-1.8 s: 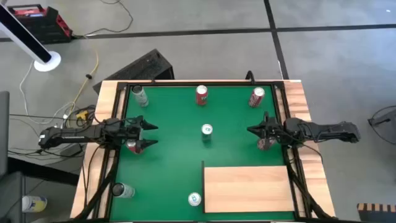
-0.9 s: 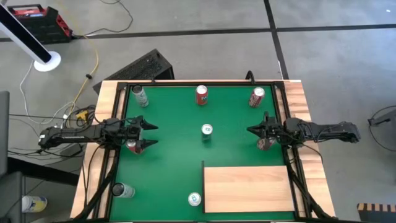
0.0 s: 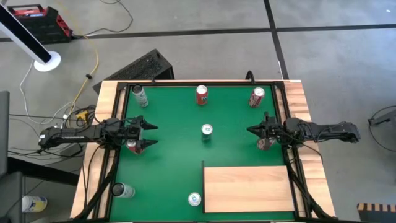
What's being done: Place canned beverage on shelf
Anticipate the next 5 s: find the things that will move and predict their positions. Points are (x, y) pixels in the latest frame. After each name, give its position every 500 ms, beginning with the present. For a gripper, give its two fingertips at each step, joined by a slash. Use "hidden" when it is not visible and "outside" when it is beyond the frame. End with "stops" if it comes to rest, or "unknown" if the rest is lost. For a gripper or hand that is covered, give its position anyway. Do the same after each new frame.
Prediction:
dark red soda can: (256, 97) (256, 97) (256, 97) (256, 97) (256, 97) (256, 97) (256, 97) (256, 97) (257, 98) (257, 100) (251, 111)
robot's left gripper: (158, 129)/(158, 142) (158, 130)/(158, 142) (159, 130)/(157, 134) (150, 110)/(145, 120) (161, 97)/(164, 112) (172, 99)/(175, 114) stops
robot's right gripper: (246, 129)/(247, 128) (246, 129)/(247, 128) (246, 129)/(247, 128) (258, 112)/(258, 111) (244, 100)/(244, 99) (258, 81)/(264, 80) (254, 87)/(264, 83) (252, 88)/(265, 85) (253, 94)/(266, 92) (251, 99)/(263, 97) (245, 107)/(256, 104)

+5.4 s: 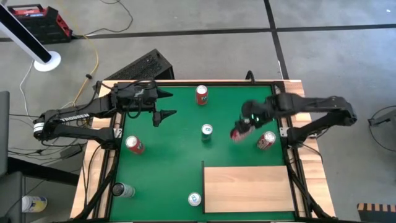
dark red soda can: (242, 132) hidden hidden (279, 200) (284, 200) stops
robot's left gripper: (173, 95)/(177, 110) (174, 95)/(177, 110) (174, 95)/(177, 110) (175, 94)/(180, 106) (176, 95)/(181, 107) (176, 95)/(181, 107) (176, 95)/(181, 107) (176, 95)/(181, 108) (176, 95)/(181, 108) (176, 96)/(181, 108) (174, 112)/(177, 124)
robot's right gripper: (239, 131)/(250, 126) (262, 169)/(275, 162) (270, 190)/(284, 185) (282, 199)/(295, 191) (281, 202)/(294, 193) (277, 201)/(290, 193) (277, 199)/(290, 191) (276, 203)/(289, 194) (276, 199)/(290, 191) (257, 163)/(270, 156) (227, 124)/(241, 119)

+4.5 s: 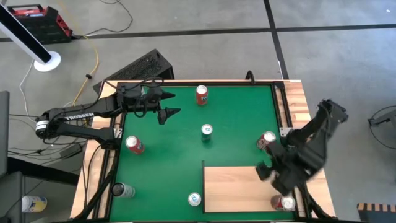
robot's left gripper: (176, 96)/(181, 108) (174, 112)/(177, 124) (176, 128)/(176, 143) (188, 126)/(189, 141) (193, 126)/(195, 139) (195, 120)/(198, 135) stops
robot's right gripper: (257, 163)/(270, 156) (227, 124)/(241, 119) (232, 122)/(247, 118) (248, 135)/(263, 135) (251, 136)/(266, 136) (241, 132)/(254, 128) (249, 137)/(264, 137) (256, 142)/(270, 141) (266, 136)/(278, 132) (263, 138)/(276, 134) (262, 137)/(276, 134)

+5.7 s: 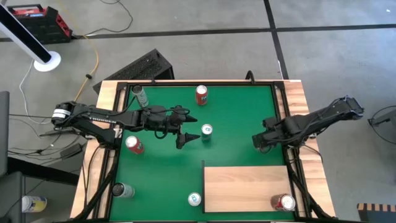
dark red soda can: hidden (261, 154) (271, 170) (277, 178) stops
robot's left gripper: (198, 121)/(200, 136) (198, 121)/(200, 136) (197, 120)/(199, 136) (197, 117)/(200, 132) (198, 117)/(201, 131) (198, 117)/(201, 131) (198, 118)/(201, 132) (198, 118)/(201, 132) (179, 114)/(184, 128) (135, 126)/(143, 138) (128, 133)/(139, 144)
robot's right gripper: (259, 140)/(271, 137) (258, 154)/(269, 148) (271, 176)/(280, 165) (274, 181)/(282, 169) (273, 182)/(281, 170) (273, 184)/(281, 171) (275, 185)/(284, 171) (270, 178)/(280, 164) (242, 173)/(249, 158) (235, 164)/(241, 148) (231, 157)/(238, 140)

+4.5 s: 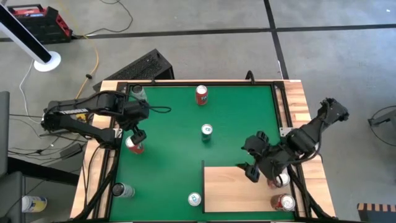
red-orange soda can with blue logo: (135, 145) (135, 145) (137, 144) (148, 139) (158, 133) (175, 133) (208, 147) (216, 145) (206, 142) (196, 145) (192, 146)
robot's left gripper: (135, 126)/(143, 138) (128, 133)/(139, 144) (131, 142)/(141, 152) (133, 144)/(140, 152) (139, 139)/(145, 147) (177, 125)/(180, 137) (207, 140)/(205, 153) (219, 134)/(217, 146) (208, 138)/(206, 149) (194, 136)/(191, 147) (192, 140)/(188, 153)
robot's right gripper: (235, 164)/(241, 148) (231, 157)/(238, 140) (232, 158)/(238, 142) (232, 158)/(238, 143) (232, 157)/(238, 140) (233, 154)/(240, 139) (251, 150)/(260, 137) (250, 147)/(259, 134) (248, 144)/(258, 132) (246, 141)/(256, 129) (245, 141)/(256, 129)

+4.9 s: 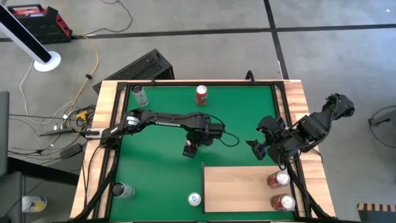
red-orange soda can with blue logo: (192, 146) (192, 146) (192, 147) (192, 147) (192, 147) (192, 147) (193, 146) (195, 144) (202, 147) (231, 173) (255, 197)
robot's left gripper: (191, 139)/(188, 151) (196, 138)/(192, 151) (185, 119)/(182, 135) (155, 108)/(156, 123) (149, 115)/(149, 125) (152, 115)/(153, 126) (155, 116)/(156, 126) (155, 116)/(156, 126) (155, 116)/(156, 126) (154, 111)/(156, 122) (152, 104)/(156, 115)
robot's right gripper: (245, 141)/(256, 129) (245, 141)/(255, 128) (233, 143)/(239, 128) (199, 142)/(201, 124) (192, 152)/(188, 136) (195, 149)/(189, 134) (196, 152)/(189, 138) (194, 150)/(190, 139) (205, 146)/(201, 133) (242, 174)/(242, 158) (253, 204)/(256, 188)

